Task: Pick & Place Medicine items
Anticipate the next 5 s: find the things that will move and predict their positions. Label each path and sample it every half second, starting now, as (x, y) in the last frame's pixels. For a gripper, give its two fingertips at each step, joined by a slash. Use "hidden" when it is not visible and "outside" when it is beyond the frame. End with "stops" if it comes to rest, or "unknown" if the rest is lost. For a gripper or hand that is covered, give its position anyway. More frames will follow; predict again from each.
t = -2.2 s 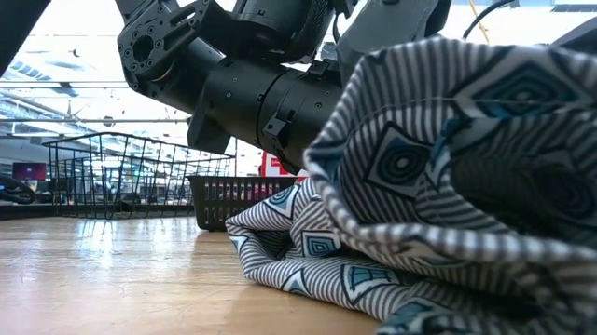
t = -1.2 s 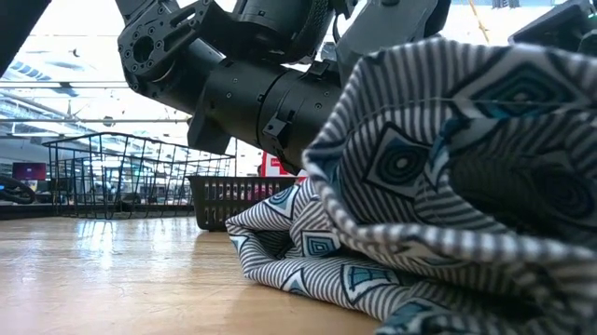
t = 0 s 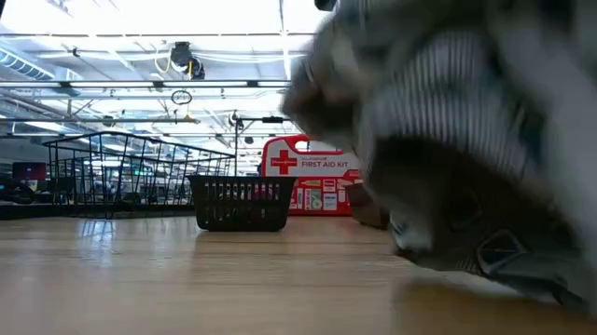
patterned hospital gown: (471, 135) (462, 93) (445, 89) (428, 85) (424, 81) (407, 62) (385, 56) (389, 59) (344, 57) (254, 56) (177, 89)
robot's left gripper: outside outside (376, 2)/outside outside outside outside outside outside outside (248, 11)/(248, 9) (164, 39)/(166, 38)

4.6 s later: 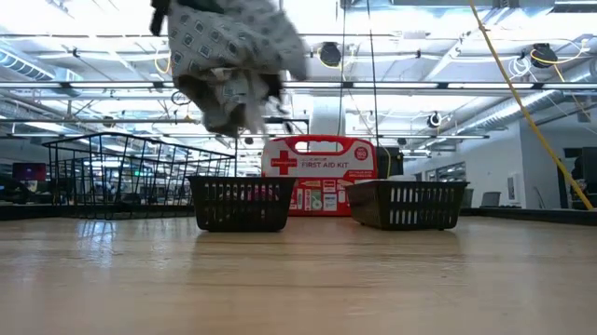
patterned hospital gown: (235, 56) (162, 97) (131, 137) (137, 149) (138, 156) (135, 164) (133, 166) (133, 168) (133, 175) stops
robot's left gripper: (226, 16)/(227, 14) (160, 52)/(161, 52) (156, 119)/(157, 120) (165, 124)/(165, 124) (158, 152)/(159, 152) (137, 148)/(143, 153) (137, 115)/(156, 116) (114, 149)/(127, 156) (125, 187)/(134, 190) (166, 107)/(174, 107) (182, 4)/outside
robot's right gripper: outside outside outside outside outside/(408, 11) outside/(409, 8) outside/(409, 8) outside/(410, 11) outside/(410, 10) outside/(411, 10) outside/(460, 17)

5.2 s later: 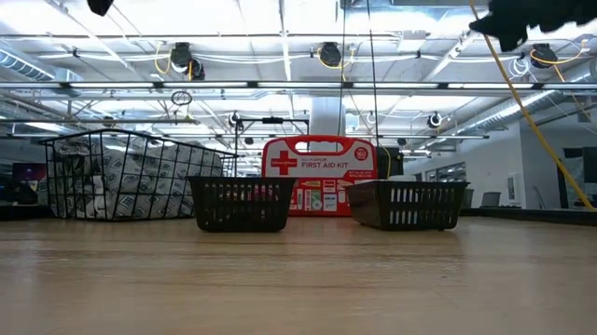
black bandage roll: hidden hidden hidden hidden hidden hidden hidden (133, 122) (230, 118) (239, 149) (239, 165)
robot's left gripper: outside (179, 2)/outside (179, 3)/outside outside outside outside outside (152, 116)/(169, 107) (241, 135)/(254, 131) (244, 168)/(269, 163) (235, 156)/(279, 142)
robot's right gripper: (481, 18)/(466, 35) (474, 56)/(458, 72) (472, 92)/(455, 104) (473, 113)/(456, 123) stops

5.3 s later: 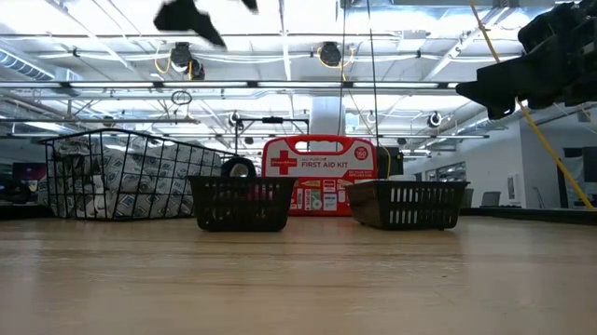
robot's left gripper: (233, 60)/(263, 26) outside (211, 19)/outside outside (146, 46)/(115, 16) (147, 70)/(117, 42) (148, 76)/(118, 54) stops

